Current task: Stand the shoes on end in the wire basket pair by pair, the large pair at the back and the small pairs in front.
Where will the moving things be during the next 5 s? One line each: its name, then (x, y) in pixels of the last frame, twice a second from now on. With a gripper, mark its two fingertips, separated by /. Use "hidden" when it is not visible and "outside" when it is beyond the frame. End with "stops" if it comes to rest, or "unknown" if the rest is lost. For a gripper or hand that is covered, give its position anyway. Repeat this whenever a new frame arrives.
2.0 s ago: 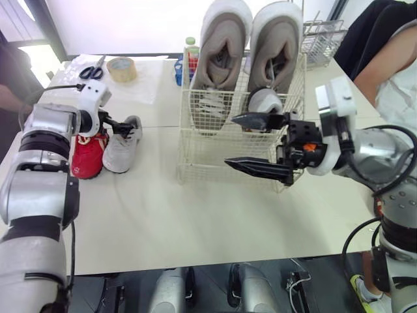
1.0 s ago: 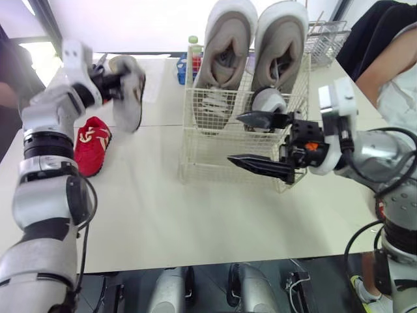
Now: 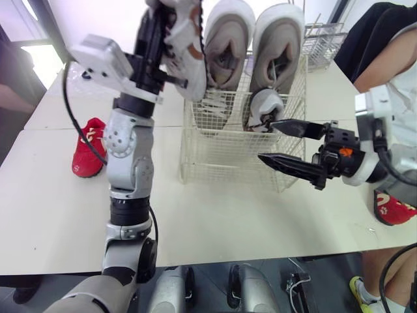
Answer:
small white shoe: (184, 42) (202, 74) (205, 91) (208, 109) (208, 116) (206, 116) (204, 117) stops
small red shoe: (395, 198) (395, 198) (398, 200) (401, 203) (402, 203) (401, 202) (400, 200) (400, 200) (400, 200) (400, 192) (388, 102)
small red shoe: (91, 148) (91, 148) (95, 147) (99, 146) (100, 146) (99, 148) stops
left gripper: (153, 5)/(166, 5) (179, 56)/(190, 56) (178, 72)/(198, 79) (177, 89)/(207, 103) (182, 106)/(211, 125) (192, 124)/(212, 146) (201, 142)/(213, 166) (212, 156)/(222, 183) (221, 161)/(232, 191) (222, 157)/(235, 185) (213, 132)/(225, 153)
right gripper: (270, 124)/(257, 155) (276, 122)/(263, 154) (275, 125)/(263, 157) (275, 129)/(263, 161) (303, 143)/(290, 168) (350, 165)/(334, 177) (398, 187)/(379, 186) (416, 207)/(392, 201) (412, 211)/(385, 207) (407, 200)/(391, 201) (399, 121)/(385, 124)

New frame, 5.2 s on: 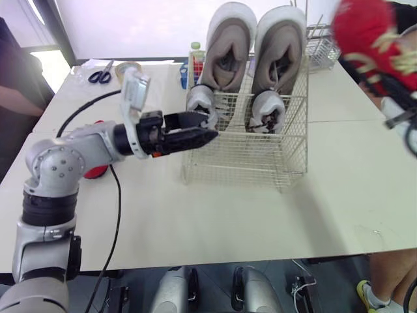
small red shoe: (379, 44) (254, 82) (247, 82) (241, 82) (242, 64) (251, 39) (254, 43) (264, 53) (289, 88) (283, 140) (274, 146)
left gripper: (208, 117)/(219, 134) (194, 93)/(200, 108) (196, 89)/(203, 101) (198, 84)/(205, 95) (203, 71)/(210, 78) (210, 55)/(217, 59) (215, 63)/(223, 67) (215, 73)/(223, 77) (196, 85)/(202, 93) (195, 92)/(202, 103) (196, 97)/(206, 109)
right gripper: (393, 72)/(378, 76) (296, 87)/(287, 108) (299, 75)/(286, 108) (302, 63)/(285, 109) (286, 63)/(277, 88) (257, 72)/(262, 65) (262, 54)/(260, 53) (270, 48)/(264, 53) (289, 86)/(284, 98) (284, 125)/(281, 146) (274, 129)/(276, 162)

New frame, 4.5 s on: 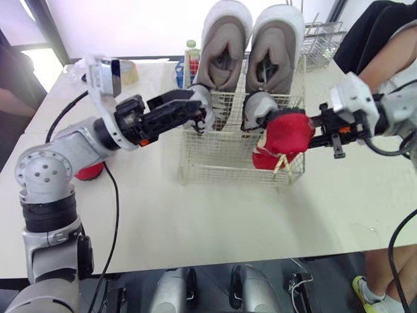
small red shoe: (283, 140) (274, 146) (259, 150) (245, 151) stops
small red shoe: (92, 151) (91, 151) (90, 152) (90, 151) (91, 151) (91, 151) (91, 132) (128, 118) (165, 104) (192, 99) (203, 107)
left gripper: (195, 92)/(202, 103) (196, 97)/(206, 109) (163, 95)/(180, 105) (100, 97)/(117, 102) (81, 119)/(85, 121) (85, 144)/(90, 138) (87, 121)/(92, 131) (116, 105)/(124, 111) (146, 88)/(157, 91) (169, 82)/(181, 82) (182, 92)/(195, 91)
right gripper: (284, 125)/(281, 146) (274, 129)/(276, 162) (268, 107)/(273, 155) (249, 83)/(259, 145) (222, 105)/(235, 168) (220, 108)/(231, 170) (228, 103)/(231, 163) (240, 102)/(239, 154) (253, 100)/(246, 146) (260, 99)/(251, 140) (261, 98)/(252, 139)

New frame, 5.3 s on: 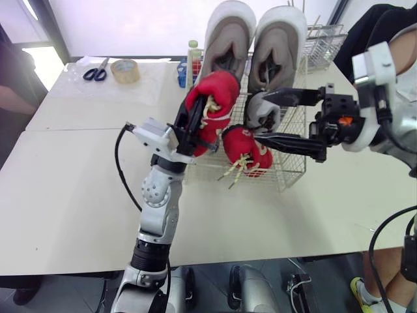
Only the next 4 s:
small red shoe: (248, 151) (248, 151) (249, 151) (249, 151) (251, 153) (256, 152) (252, 151) (248, 149) (245, 149)
small red shoe: (209, 112) (213, 115) (216, 111) (210, 120) (214, 121) (221, 134) (213, 141) (205, 147) (203, 146)
left gripper: (190, 98)/(203, 96) (193, 99)/(207, 98) (195, 92)/(208, 91) (190, 106)/(203, 104) (194, 110)/(207, 108) (201, 126)/(214, 127) (182, 126)/(204, 138) (162, 125)/(194, 149) (163, 143)/(183, 166)
right gripper: (262, 97)/(253, 138) (262, 98)/(251, 138) (261, 98)/(251, 138) (259, 101)/(251, 141) (258, 99)/(251, 138) (258, 98)/(251, 136) (257, 97)/(250, 135) (256, 95)/(248, 134) (283, 108)/(272, 143)

